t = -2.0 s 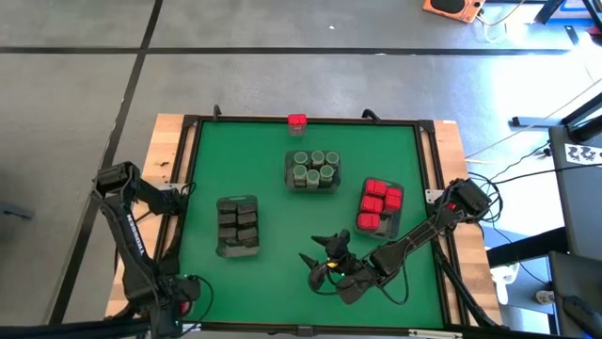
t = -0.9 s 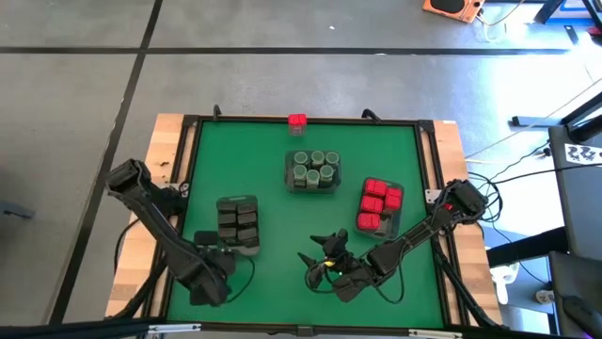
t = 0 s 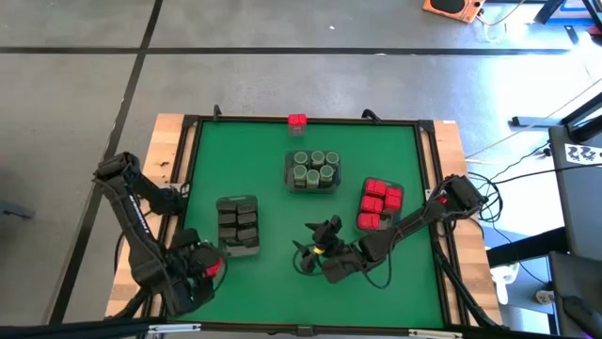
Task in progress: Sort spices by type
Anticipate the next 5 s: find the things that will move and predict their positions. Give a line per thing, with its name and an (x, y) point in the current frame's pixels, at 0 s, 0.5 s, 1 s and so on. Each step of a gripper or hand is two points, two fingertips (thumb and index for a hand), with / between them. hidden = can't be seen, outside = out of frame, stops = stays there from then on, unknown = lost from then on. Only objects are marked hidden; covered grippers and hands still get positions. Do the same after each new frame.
red-lidded spice jar: (213, 266) (214, 267) (216, 268) (219, 273) (242, 276) (277, 277) (313, 278) stops
hand on the left: outside outside outside outside outside outside outside outside (19, 42)/(24, 51) (44, 71)/(45, 83) (55, 105)/(51, 121)
hand on the right: outside outside outside outside outside outside outside outside (21, 43)/(26, 53) (49, 70)/(53, 80) (59, 103)/(64, 110)
robot's left gripper: (208, 253)/(214, 273) (207, 258)/(219, 275) (207, 260)/(219, 275) (212, 267)/(218, 277) (231, 289)/(234, 301) (272, 282)/(274, 296) (309, 276)/(310, 290) (313, 269)/(313, 283) (312, 267)/(313, 286) (304, 273)/(303, 294) (284, 275)/(282, 296)
robot's right gripper: (294, 241)/(306, 225) (293, 251)/(301, 232) (294, 256)/(301, 237) (294, 259)/(299, 239) (310, 285)/(310, 263) (330, 301)/(329, 277) (353, 291)/(357, 268) (354, 287)/(359, 265) (354, 287)/(359, 265) (353, 289)/(357, 267) (337, 296)/(340, 273)

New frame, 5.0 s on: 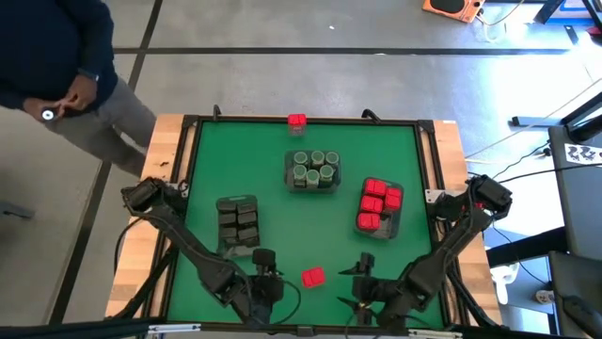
red-lidded spice jar: (313, 276) (313, 276) (312, 277) (319, 276) (334, 268) (362, 250) (389, 233) (390, 219) stops
hand on the left: (55, 105)/(51, 121) (58, 122)/(49, 137) (71, 130)/(64, 145) (44, 162)/(37, 175) (26, 190)/(19, 202) (19, 213)/(14, 226) (13, 235)/(9, 250) (38, 233)/(28, 248) (36, 228)/(26, 245) outside outside
hand on the right: (59, 103)/(64, 110) (61, 125)/(68, 132) (78, 133)/(85, 138) (123, 162)/(135, 165) (151, 179)/(165, 182) (152, 179)/(166, 182) (152, 180)/(167, 182) (144, 176)/(160, 179) (149, 170)/(159, 167) outside outside
robot's right gripper: (337, 296)/(340, 273) (318, 287)/(317, 265) (316, 289)/(313, 267) (314, 284)/(313, 269) (339, 286)/(340, 270) (380, 272)/(386, 258) (389, 236)/(401, 228) (389, 221)/(403, 217) (390, 218)/(404, 215) stops

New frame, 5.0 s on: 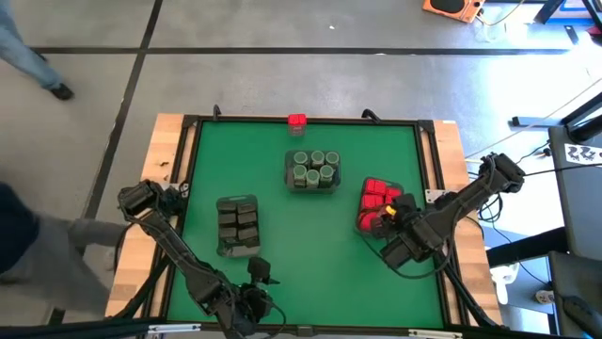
robot's left gripper: (279, 283)/(275, 303) (279, 284)/(274, 304) (279, 285)/(274, 305) (279, 285)/(274, 305) (279, 285)/(274, 305) (271, 272)/(266, 293) (285, 195)/(286, 215) (285, 155)/(290, 173) (293, 121)/(300, 137) (298, 107)/(304, 121) (300, 115)/(304, 128)
robot's right gripper: (386, 216)/(400, 214) (387, 209)/(401, 206) (392, 213)/(406, 210) (384, 215)/(398, 213) (382, 218)/(398, 214) (384, 218)/(402, 211) (357, 213)/(370, 199) (358, 209)/(370, 194) (371, 191)/(383, 178) (372, 183)/(383, 169) (374, 183)/(385, 169)

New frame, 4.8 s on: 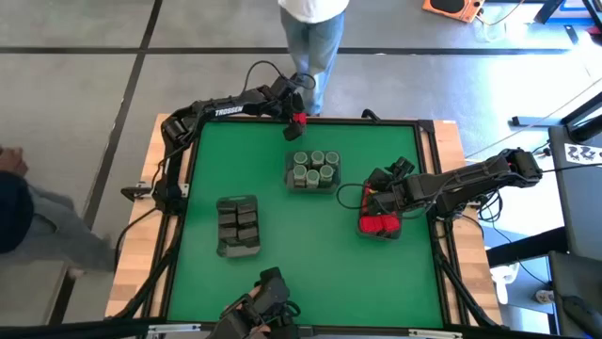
red-lidded spice jar: (297, 123) (297, 126) (297, 128) (307, 131) (343, 180) (365, 198) (373, 198) (374, 198) (377, 202) (379, 206) (381, 209)
hand on the left: outside (38, 100)/(42, 95) (41, 64)/(46, 59) outside outside outside outside outside outside outside outside
hand on the right: (4, 151)/(17, 148) (47, 102)/(62, 101) (60, 57)/(71, 51) (75, 14)/(85, 10) outside outside outside outside outside outside outside
robot's left gripper: (299, 114)/(303, 127) (300, 117)/(303, 129) (298, 121)/(300, 131) (307, 120)/(309, 132) (347, 179)/(346, 194) (368, 189)/(369, 203) (375, 190)/(375, 202) (379, 192)/(377, 204) (381, 200)/(379, 212) (383, 202)/(380, 215) (383, 204)/(380, 218)
robot's right gripper: (374, 182)/(385, 169) (372, 184)/(383, 171) (372, 188)/(382, 174) (367, 193)/(377, 178) (383, 216)/(394, 200) (393, 238)/(401, 220) stops

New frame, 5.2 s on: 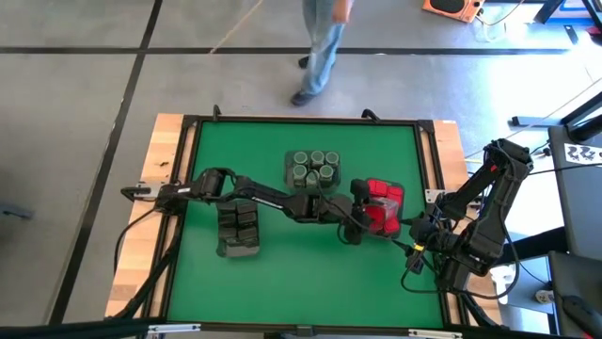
red-lidded spice jar: (389, 223) (389, 223) (388, 223) (388, 223) (391, 229) (394, 238) (394, 246) (392, 253) stops
red-lidded spice jar: (382, 210) (380, 201) (373, 194) (373, 194) (375, 196) (378, 203) (377, 210) (378, 213) (371, 227) stops
clear bin of red-lidded jars: (381, 209) (381, 209) (381, 209) (381, 209) (382, 213) (386, 220) (389, 228) (391, 236) stops
robot's left gripper: (383, 205)/(381, 219) (382, 197)/(382, 209) (370, 183)/(373, 196) (371, 184)/(374, 198) (374, 194)/(375, 208) (375, 203)/(374, 217) (376, 215)/(373, 228) (375, 206)/(373, 220) (361, 219)/(359, 233) (353, 220)/(351, 234) (349, 219)/(348, 233)
robot's right gripper: (392, 241)/(400, 223) (393, 241)/(400, 223) (393, 241)/(400, 223) (393, 241)/(400, 223) (392, 242)/(400, 224) (392, 242)/(399, 224) (392, 240)/(399, 222) (392, 240)/(400, 223) (395, 237)/(398, 230) (394, 236)/(395, 234) (396, 240)/(396, 240)

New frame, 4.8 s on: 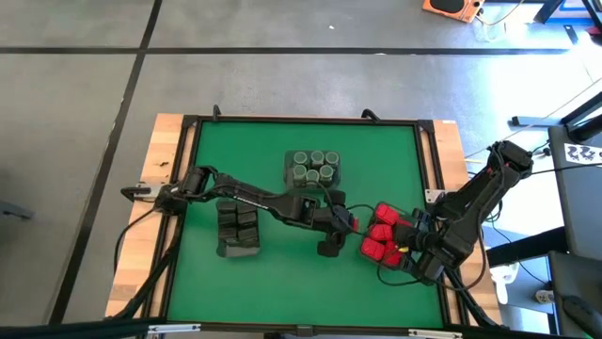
robot's left gripper: (349, 219)/(348, 233) (349, 219)/(348, 233) (349, 219)/(348, 233) (349, 219)/(348, 233) (349, 219)/(348, 233) (350, 219)/(348, 233) (350, 219)/(348, 233) (350, 219)/(348, 233) (350, 219)/(348, 233) (339, 229)/(337, 242) (339, 230)/(337, 244)
robot's right gripper: (396, 238)/(396, 238) (395, 239)/(395, 239) (392, 236)/(392, 236) (395, 226)/(395, 226) (395, 222)/(395, 221) (392, 232)/(392, 232) (396, 234)/(396, 234) (390, 221)/(390, 221) (386, 219)/(386, 219) (383, 221)/(383, 221) (381, 224)/(381, 224)

